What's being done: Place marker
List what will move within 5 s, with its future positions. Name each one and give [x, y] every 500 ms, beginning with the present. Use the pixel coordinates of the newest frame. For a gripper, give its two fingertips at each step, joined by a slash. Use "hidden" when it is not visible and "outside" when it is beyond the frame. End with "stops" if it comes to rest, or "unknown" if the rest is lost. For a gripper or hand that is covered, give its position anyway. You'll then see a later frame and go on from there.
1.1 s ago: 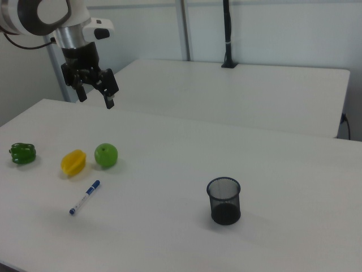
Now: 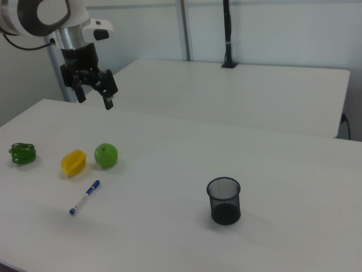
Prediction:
blue and white marker: [85, 197] [85, 197] [85, 197] [85, 197] [85, 197] [85, 197] [85, 197] [86, 194] [90, 183] [98, 155] [127, 134]
gripper: [109, 108]/[84, 102] [103, 116]/[75, 113] [91, 138]/[65, 135] [99, 165]/[76, 160] [97, 186]/[78, 181] [95, 192]/[79, 189] [90, 198]/[82, 197] [88, 198]/[84, 197] [95, 184]/[91, 184] [101, 156]/[97, 155] [134, 131]/[130, 130]

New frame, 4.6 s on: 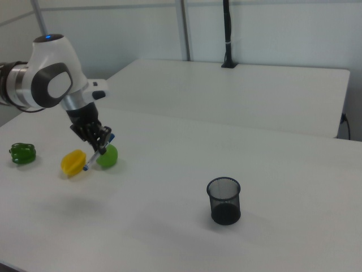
blue and white marker: [99, 152] [131, 132] [165, 118] [198, 122] [216, 147] [225, 166] [226, 180] [227, 194] stops
gripper: [104, 153]/[100, 152] [139, 128]/[134, 128] [168, 113]/[164, 112] [209, 121]/[204, 120] [226, 146]/[221, 145] [232, 168]/[228, 166] [234, 175]/[225, 171] [239, 173]/[216, 164] [223, 150]/[198, 139] [178, 121]/[159, 102] [129, 100]/[112, 83]

